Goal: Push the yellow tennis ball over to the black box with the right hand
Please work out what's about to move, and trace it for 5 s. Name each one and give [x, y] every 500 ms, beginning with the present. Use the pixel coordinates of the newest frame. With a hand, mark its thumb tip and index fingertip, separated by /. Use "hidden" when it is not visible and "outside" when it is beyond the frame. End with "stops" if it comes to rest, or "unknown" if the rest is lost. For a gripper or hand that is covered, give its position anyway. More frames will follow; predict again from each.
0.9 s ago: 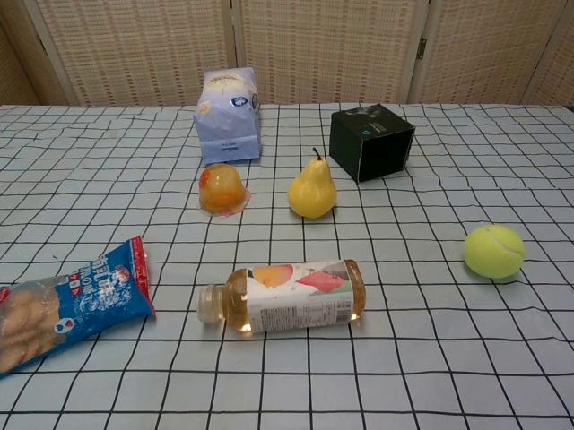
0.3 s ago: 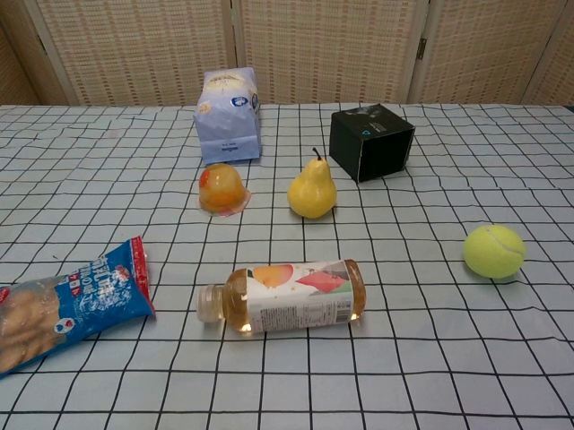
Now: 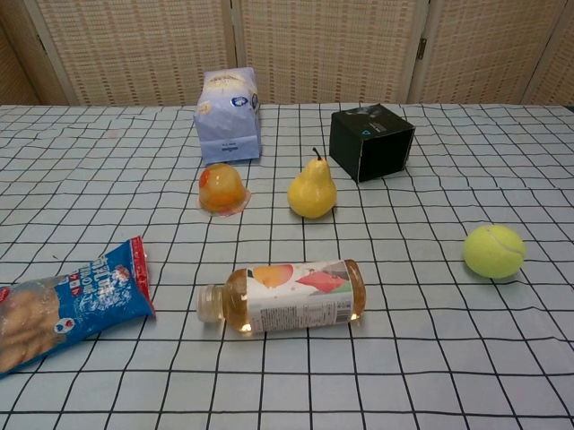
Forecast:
yellow tennis ball: [494, 251] [494, 251] [494, 251] [489, 244] [484, 231] [475, 218] [458, 204] [448, 194] [434, 182] [425, 174] [410, 168]
right robot hand: outside outside [567, 285]/[563, 272] [535, 283]/[533, 269] [512, 277]/[510, 264] [497, 272]/[497, 260] [487, 255]/[489, 242] [466, 238]/[468, 225] [447, 219]/[450, 206] [436, 207]/[440, 195] [418, 198]/[424, 186]

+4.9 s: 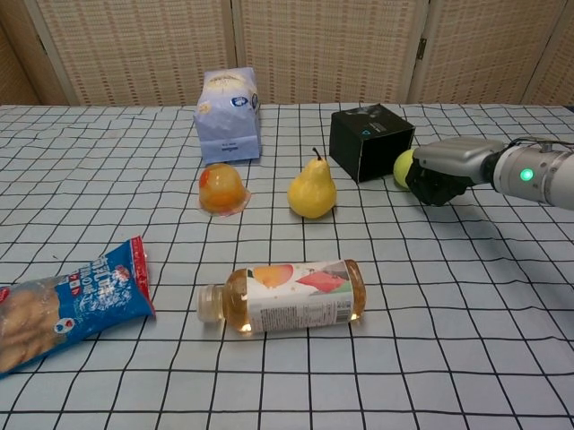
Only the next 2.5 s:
yellow tennis ball: [413, 169] [398, 164] [386, 160] [372, 153] [361, 146] [361, 146]
right robot hand: [422, 199]/[427, 187] [405, 193]/[411, 182] [396, 196]/[398, 185] [392, 201]/[380, 169] [398, 208]/[363, 145] [404, 211]/[364, 148]

